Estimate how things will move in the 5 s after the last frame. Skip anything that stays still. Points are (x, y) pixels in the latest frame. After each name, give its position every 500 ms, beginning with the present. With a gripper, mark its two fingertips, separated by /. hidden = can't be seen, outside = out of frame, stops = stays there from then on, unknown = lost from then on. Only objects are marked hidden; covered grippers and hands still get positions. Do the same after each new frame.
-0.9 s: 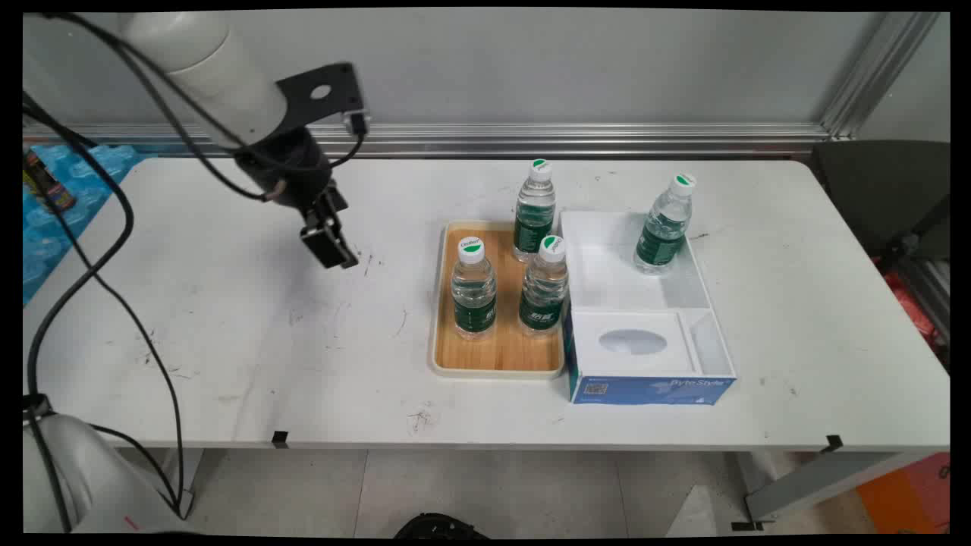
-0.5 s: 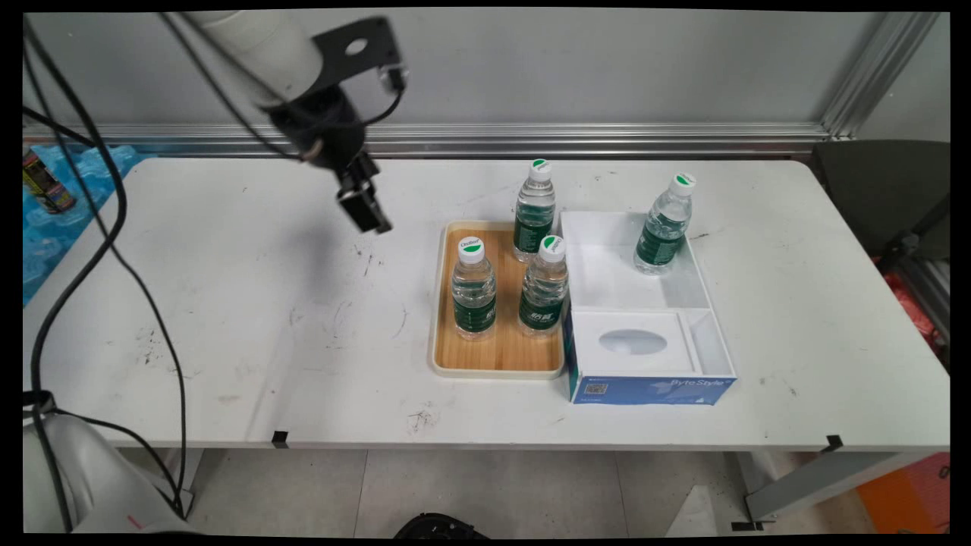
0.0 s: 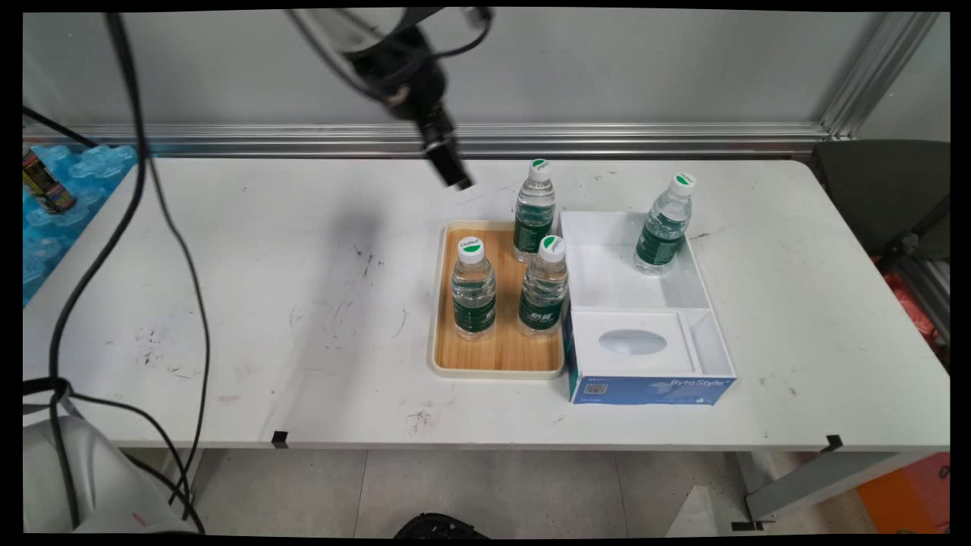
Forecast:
water bottle with green label: (665, 228) (665, 228) (665, 228) (665, 228) (665, 228) (665, 227) (665, 224) (665, 226) (671, 202) (630, 196) (570, 199)
robot gripper: (454, 184)/(466, 187) (554, 159)/(562, 164) (619, 167)/(627, 171) (652, 190)/(658, 190) (675, 211)/(677, 205) (681, 223)/(678, 209) (681, 226)/(677, 211) (681, 227)/(677, 212) (689, 202)/(683, 188) (647, 197)/(644, 183) (585, 201)/(585, 185)

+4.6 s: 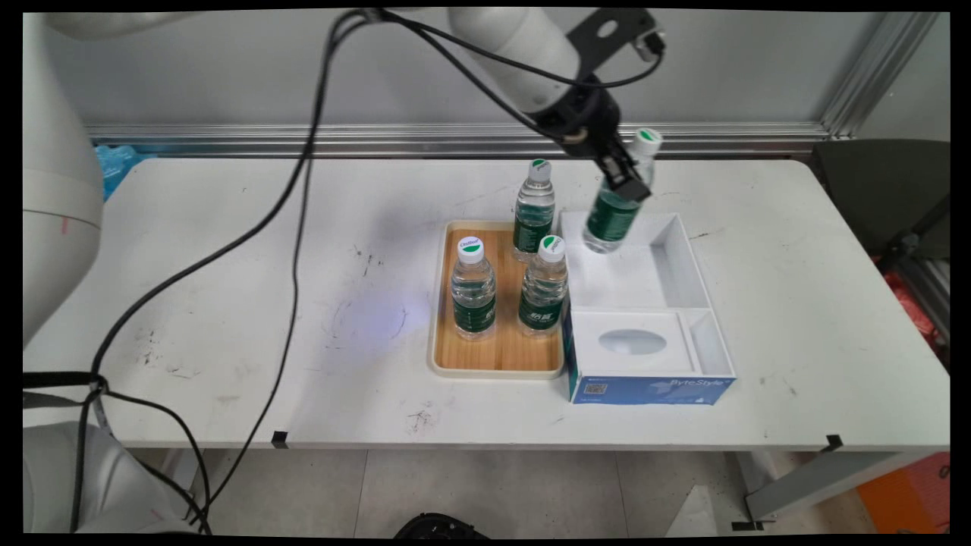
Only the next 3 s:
water bottle with green label: (621, 196) (558, 199) (495, 203) (468, 203) (475, 205) (481, 210) (485, 219)
robot gripper: (637, 197)/(634, 182) (572, 202)/(573, 186) (507, 208)/(511, 190) (475, 209)/(486, 190) (481, 208)/(493, 191) (486, 214)/(498, 197) (489, 222)/(501, 207)

